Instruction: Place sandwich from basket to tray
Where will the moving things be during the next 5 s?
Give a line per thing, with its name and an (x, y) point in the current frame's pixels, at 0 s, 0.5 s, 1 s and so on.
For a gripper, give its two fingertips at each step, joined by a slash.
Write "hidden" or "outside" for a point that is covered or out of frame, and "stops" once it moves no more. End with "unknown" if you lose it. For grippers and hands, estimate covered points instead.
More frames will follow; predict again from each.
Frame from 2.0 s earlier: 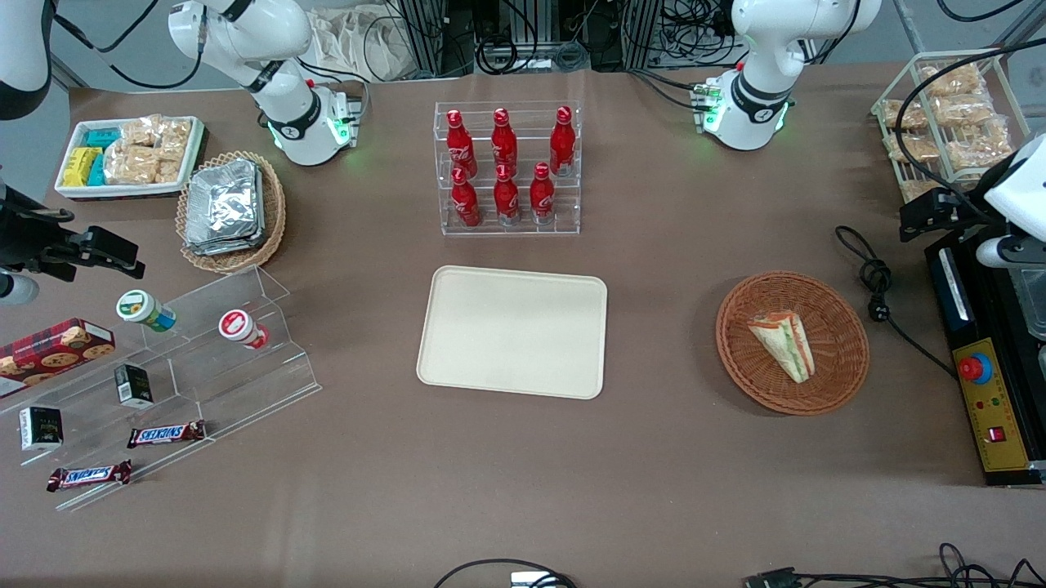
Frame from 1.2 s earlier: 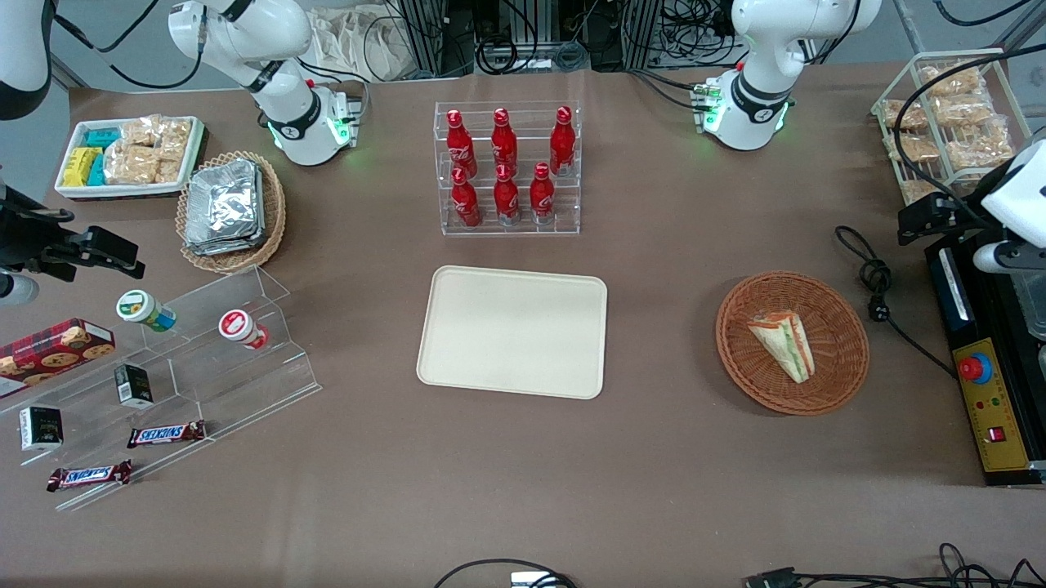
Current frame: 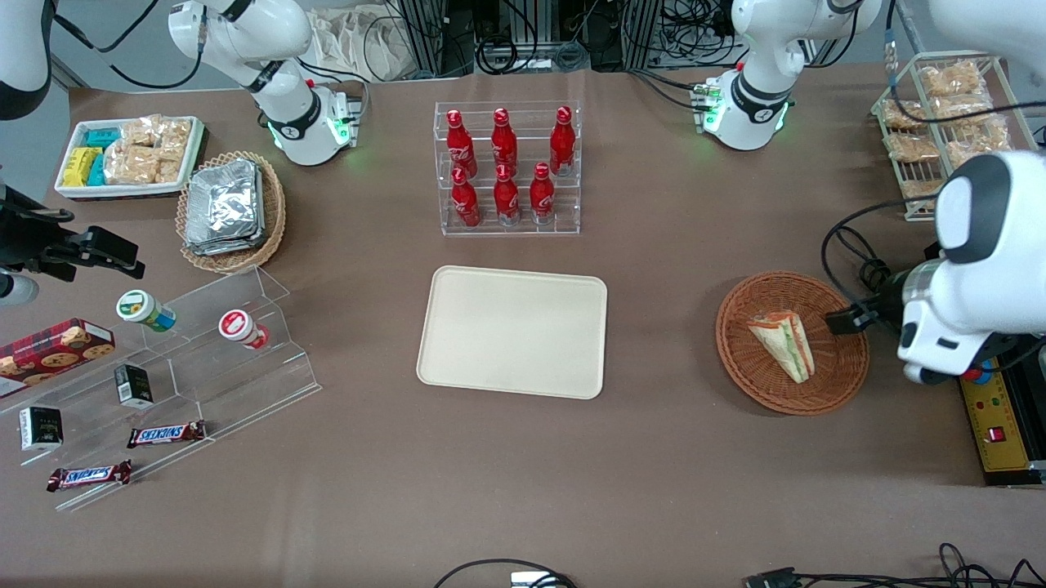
wrapped triangular sandwich: (784, 343) (784, 343) (784, 343) (784, 343) (784, 343) (784, 343) (784, 343) (786, 345) (767, 347) (733, 348) (700, 349)
gripper: (831, 319)/(881, 292) (803, 347)/(846, 320) (794, 356)/(834, 329) (780, 359)/(819, 333) (774, 360)/(811, 334) (768, 356)/(805, 331) (767, 350)/(801, 327) (778, 344)/(791, 335) (793, 341)/(801, 337) (794, 343)/(803, 341) (705, 339)/(714, 338)

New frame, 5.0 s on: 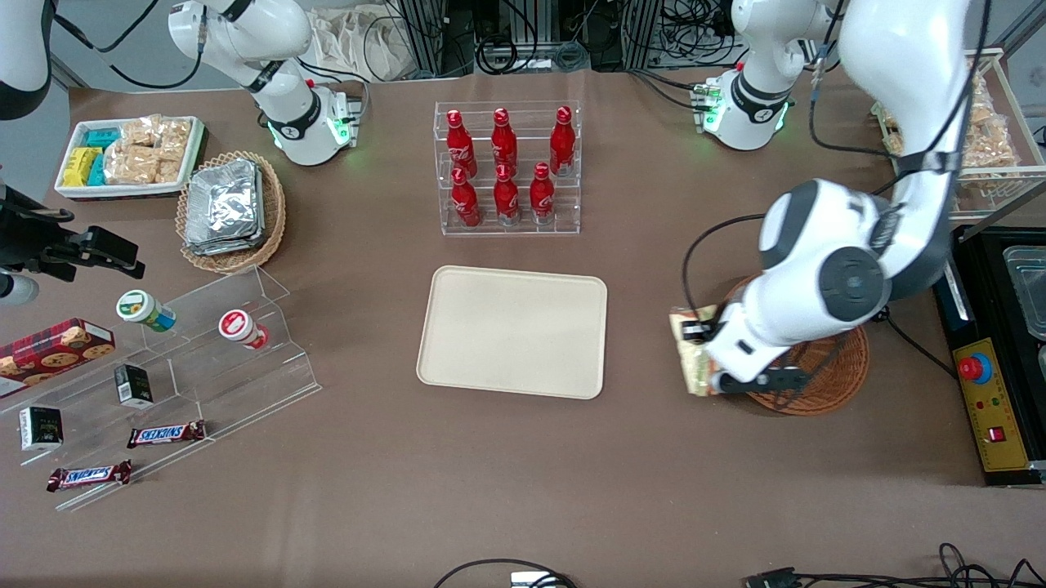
wrapped triangular sandwich: (698, 350) (631, 350) (601, 347) (586, 342) (575, 339) stops
gripper: (698, 339)/(707, 339) (614, 337)/(622, 337) (592, 344)/(600, 344) (581, 338)/(588, 338) (574, 331)/(581, 332) (558, 330)/(590, 332) (587, 334)/(637, 330) (691, 304)/(751, 295) (805, 277)/(870, 267) (799, 254)/(865, 248) (826, 249)/(893, 247)

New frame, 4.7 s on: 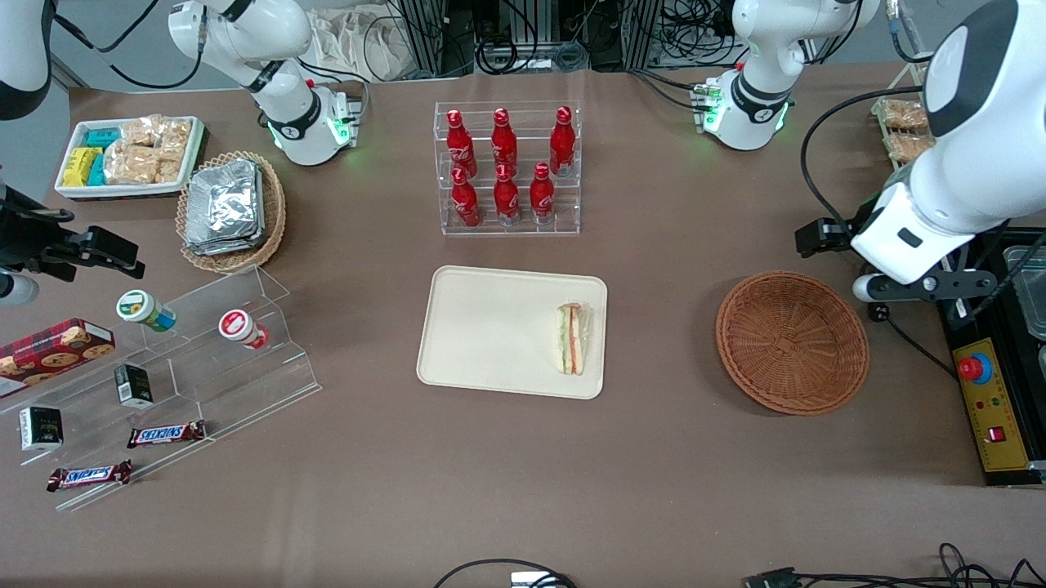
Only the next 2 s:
gripper: (808, 251)/(874, 247) (862, 245)/(930, 244) (884, 239)/(953, 243) (885, 232)/(956, 239) (882, 226)/(951, 233)

